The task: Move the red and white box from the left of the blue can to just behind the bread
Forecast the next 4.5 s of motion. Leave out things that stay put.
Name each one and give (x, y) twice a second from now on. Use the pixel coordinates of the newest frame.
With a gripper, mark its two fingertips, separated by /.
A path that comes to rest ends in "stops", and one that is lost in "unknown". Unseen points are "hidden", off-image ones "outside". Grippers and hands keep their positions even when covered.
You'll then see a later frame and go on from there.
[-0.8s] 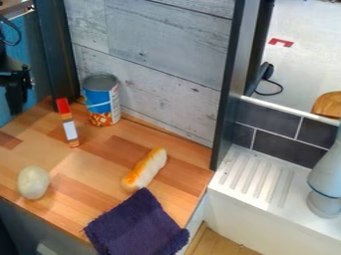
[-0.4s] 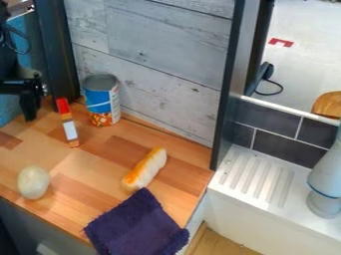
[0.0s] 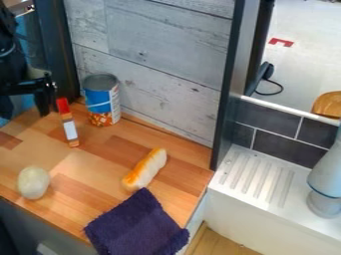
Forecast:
red and white box: (68, 122) (68, 122) (68, 122) (68, 119) (67, 113) (67, 107) (100, 105) (132, 115) (139, 136) (139, 142)
black robot gripper: (7, 119)/(44, 117) (21, 115)/(56, 112) (35, 111)/(68, 108) (44, 110)/(73, 105) (50, 111)/(74, 104) (56, 111)/(75, 103) (89, 103)/(108, 103) (120, 109)/(138, 112) (127, 129)/(145, 133) (126, 135)/(144, 139)

